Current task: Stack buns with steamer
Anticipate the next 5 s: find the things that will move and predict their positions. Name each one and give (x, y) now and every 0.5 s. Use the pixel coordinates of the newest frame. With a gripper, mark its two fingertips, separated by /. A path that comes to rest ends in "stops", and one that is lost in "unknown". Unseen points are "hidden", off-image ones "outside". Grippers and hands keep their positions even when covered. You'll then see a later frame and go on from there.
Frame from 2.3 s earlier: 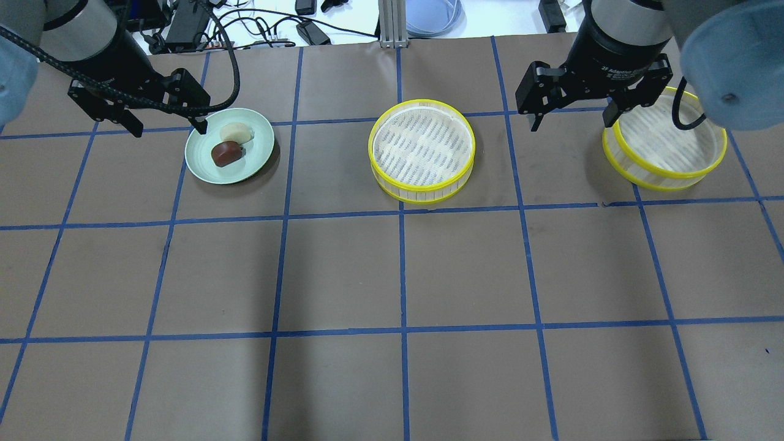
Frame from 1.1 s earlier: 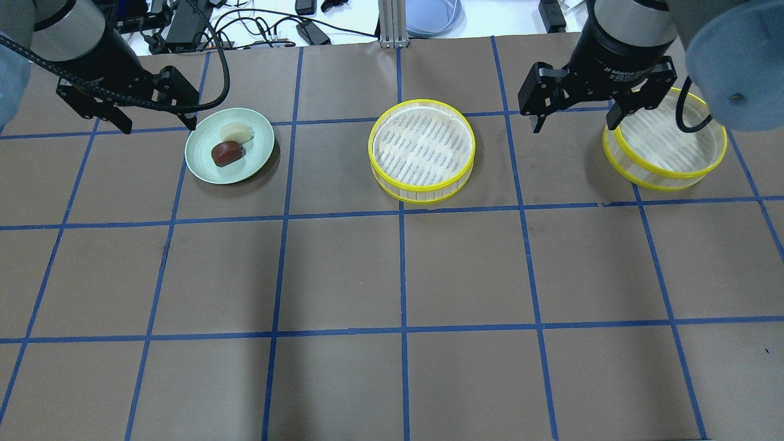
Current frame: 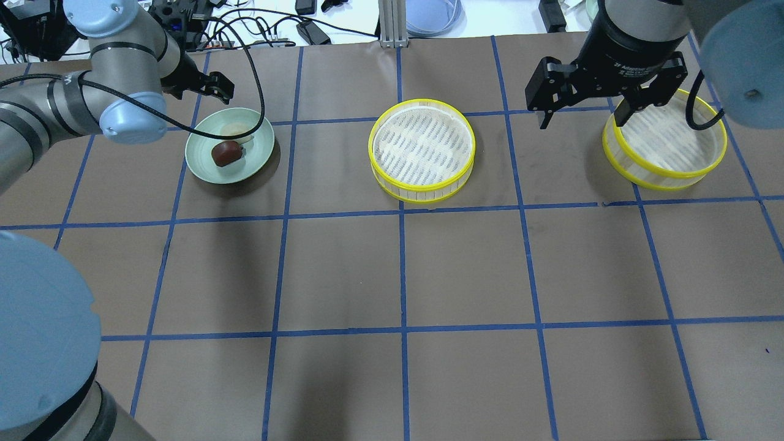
white bun: (238, 132) (238, 132) (238, 132) (238, 132) hidden hidden (347, 81) (376, 107) (396, 141) (405, 167) (407, 166)
robot's left gripper: (183, 96)/(226, 100) (199, 118)/(237, 115) (213, 128)/(248, 119) (218, 144)/(251, 132) (231, 133)/(239, 130) (260, 99)/(266, 94) (342, 83)/(344, 77) (392, 107)/(394, 100) (398, 132)/(406, 96) (355, 94)/(369, 49) (251, 87)/(280, 57)
robot's right gripper: (544, 123)/(613, 122) (545, 122)/(615, 121) (544, 123)/(613, 122) (545, 123)/(614, 122) (546, 121)/(615, 121) (545, 119)/(614, 121) (549, 119)/(618, 121) (553, 118)/(622, 120) (553, 118)/(622, 120) (572, 105)/(639, 111) (665, 85)/(725, 91)

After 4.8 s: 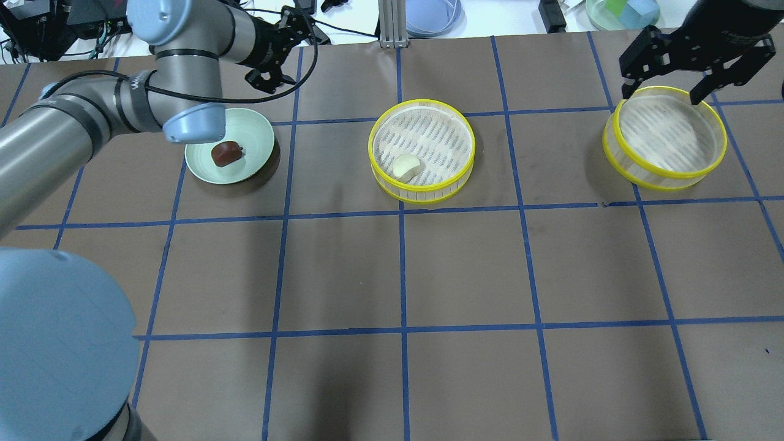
brown bun: (227, 153) (227, 153) (227, 153) (227, 153) (214, 142) (200, 129) (186, 117) (181, 117) stops
yellow-rimmed steamer tray: (664, 138) (664, 138) (664, 138) (664, 138) (664, 138) (664, 138) (664, 139) (666, 131) (667, 118) (620, 101) (547, 89)
robot's left gripper: (292, 80)/(315, 42) (208, 107)/(244, 91) (201, 139)/(239, 131) (212, 160)/(248, 151) (219, 158)/(240, 152) (213, 146)/(222, 142) (187, 123)/(195, 119) (179, 123)/(185, 120) stops
robot's right gripper: (627, 94)/(690, 100) (703, 86)/(757, 92) (701, 110)/(748, 115) (701, 123)/(745, 124) (704, 130)/(744, 130) (703, 135)/(731, 134) (713, 136)/(720, 136) (720, 130)/(724, 130) (726, 114)/(730, 114) (675, 96)/(679, 96) (606, 85)/(611, 85)

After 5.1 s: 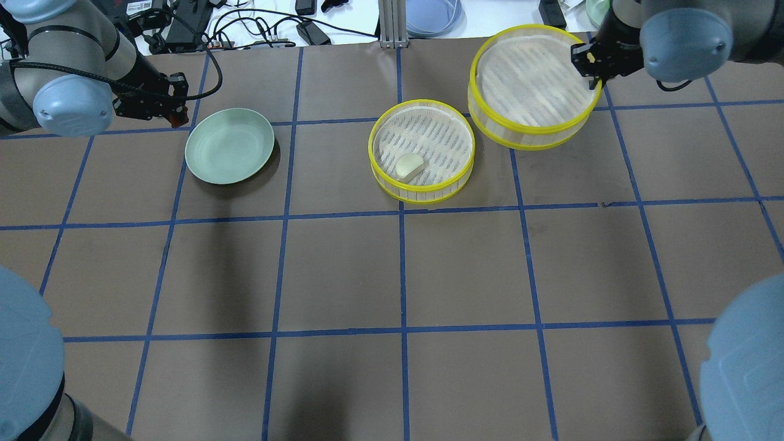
yellow-rimmed steamer tray: (534, 87) (462, 109) (425, 123) (418, 129) stops
robot's right gripper: (593, 85)/(598, 85) (517, 107)/(522, 108) (477, 129)/(482, 130) stops

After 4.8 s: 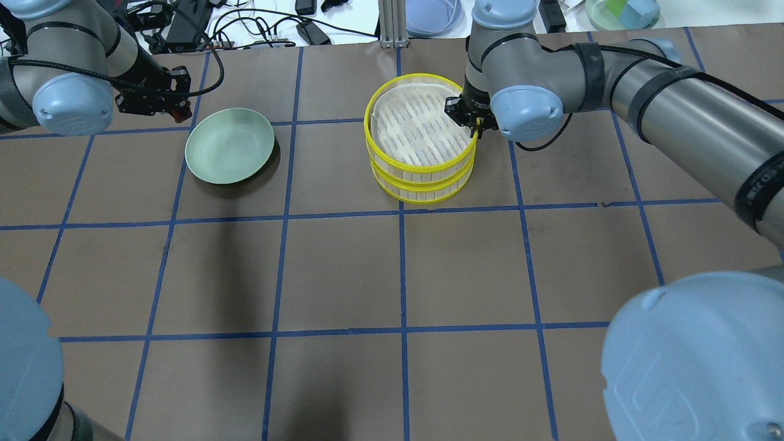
brown bun: (180, 110) (180, 110) (180, 111) (181, 110) (199, 100) (252, 84) (323, 86) (373, 99) (392, 117) (392, 129) (412, 148)
robot's left gripper: (179, 115)/(185, 112) (179, 115)/(185, 112) (180, 115)/(186, 112) (180, 115)/(186, 112) (192, 102)/(198, 98) (259, 82)/(264, 77) (336, 86)/(339, 80) (383, 104)/(386, 98) (395, 125)/(401, 112) (386, 133)/(406, 91) (382, 124)/(404, 81)
robot's right gripper: (475, 133)/(479, 134) (475, 134)/(479, 134) (475, 134)/(479, 135) (472, 133)/(482, 134) (469, 119)/(495, 123) (464, 115)/(517, 123) (493, 122)/(558, 120) (512, 118)/(578, 112) stops

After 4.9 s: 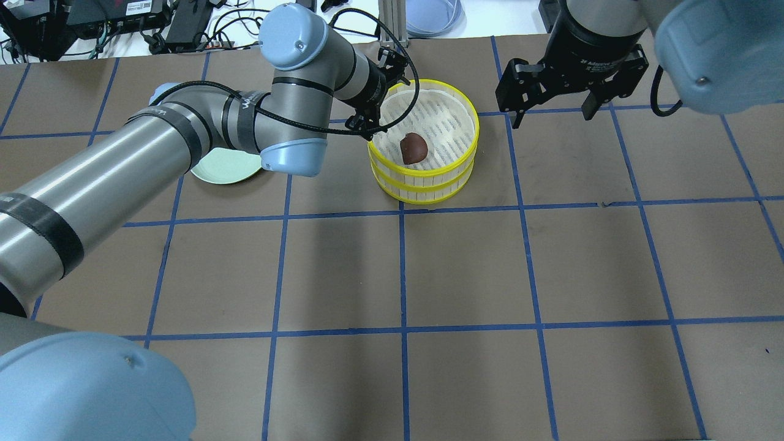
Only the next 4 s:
robot's left gripper: (384, 127)/(405, 84) (321, 95)/(355, 60) (218, 105)/(266, 91) (170, 121)/(228, 114) (179, 127)/(239, 117) (175, 138)/(235, 129) (176, 144)/(236, 135) stops

